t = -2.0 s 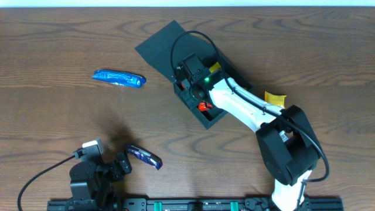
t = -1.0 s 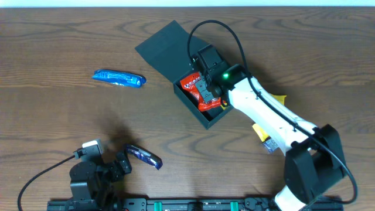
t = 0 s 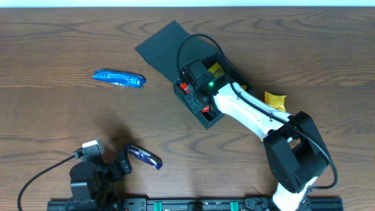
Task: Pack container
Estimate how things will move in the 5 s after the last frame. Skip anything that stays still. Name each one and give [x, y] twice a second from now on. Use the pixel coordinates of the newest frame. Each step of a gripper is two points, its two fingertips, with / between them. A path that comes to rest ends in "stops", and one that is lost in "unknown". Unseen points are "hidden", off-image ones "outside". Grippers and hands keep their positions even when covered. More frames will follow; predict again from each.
robot's right gripper: [196, 100]/[196, 100] [202, 94]/[202, 94] [212, 94]/[212, 94] [205, 96]/[205, 96] [207, 100]/[207, 100] [197, 101]/[210, 92] [193, 105]/[219, 86] [212, 115]/[243, 106] [255, 114]/[281, 131] [263, 105]/[279, 130] [267, 127]/[289, 148]

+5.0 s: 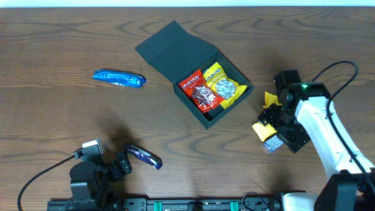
small blue pack with barcode: [275, 142] [275, 142] [275, 142] [278, 146] [279, 148] [280, 151] stops
robot's right gripper: [267, 127]/[289, 148] [268, 134]/[291, 152] [267, 132]/[290, 148] [272, 140]/[292, 154] [274, 141]/[291, 153] [276, 142]/[290, 154] [269, 137]/[285, 151] [273, 136]/[289, 153] [276, 139]/[293, 158] [277, 141]/[292, 160] [273, 139]/[288, 157]

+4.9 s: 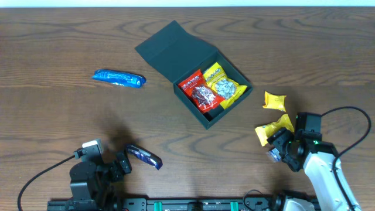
small blue pack with barcode: [280, 152] [280, 152] [279, 149] [279, 151] [281, 146] [282, 131] [263, 113] [244, 95] [229, 80] [230, 81] [235, 85]
robot's right gripper: [273, 139]/[288, 157] [273, 140]/[286, 156] [275, 142]/[283, 153] [275, 144]/[282, 152] [278, 143]/[284, 149] [283, 124]/[291, 130] [262, 95]/[271, 98] [236, 76]/[245, 75] [224, 79]/[231, 76] [225, 84]/[231, 80] [231, 88]/[238, 83]

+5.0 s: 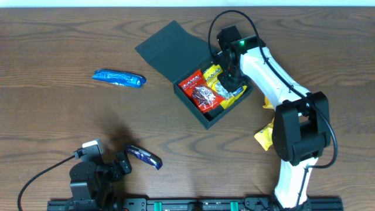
robot's right gripper: [231, 88]/[238, 83] [229, 88]/[240, 80] [227, 85]/[227, 85] [225, 87]/[225, 87] [230, 87]/[230, 87] [233, 90]/[233, 90] [225, 95]/[225, 95] [220, 88]/[220, 88] [211, 110]/[211, 110] [188, 126]/[192, 121] [188, 117]/[216, 104]

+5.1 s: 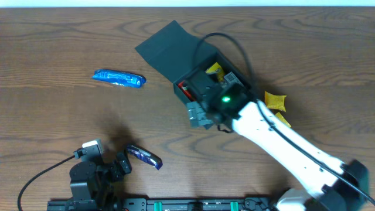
long yellow snack packet: [272, 131] hidden [272, 131] [272, 131] [272, 131] [272, 131] [273, 131] [273, 132] [270, 128] [255, 108] [250, 114]
robot's right gripper: [198, 113]/[229, 107] [243, 129]/[267, 149] [271, 140]/[284, 168] [271, 128]/[288, 148] [271, 126]/[288, 142] [269, 122]/[284, 137] [270, 126]/[279, 136] [271, 128]/[277, 134] [271, 122]/[277, 126] [248, 96]/[255, 96] [242, 99]/[252, 98]

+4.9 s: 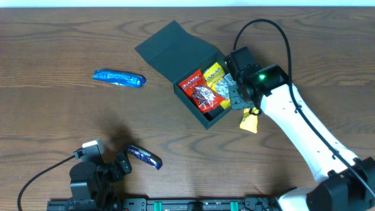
long yellow snack packet: [250, 114] [250, 114] [250, 114] [250, 114] [250, 114] [252, 114] [252, 114] [255, 119] [251, 117] [237, 102] [223, 88]
robot's right gripper: [241, 99]/[251, 98] [254, 108]/[263, 109] [256, 111]/[263, 113] [254, 112]/[261, 114] [253, 111]/[260, 113] [254, 111]/[260, 112] [255, 112]/[255, 112] [254, 118]/[254, 118] [254, 121]/[254, 121] [248, 99]/[248, 99] [220, 84]/[220, 84]

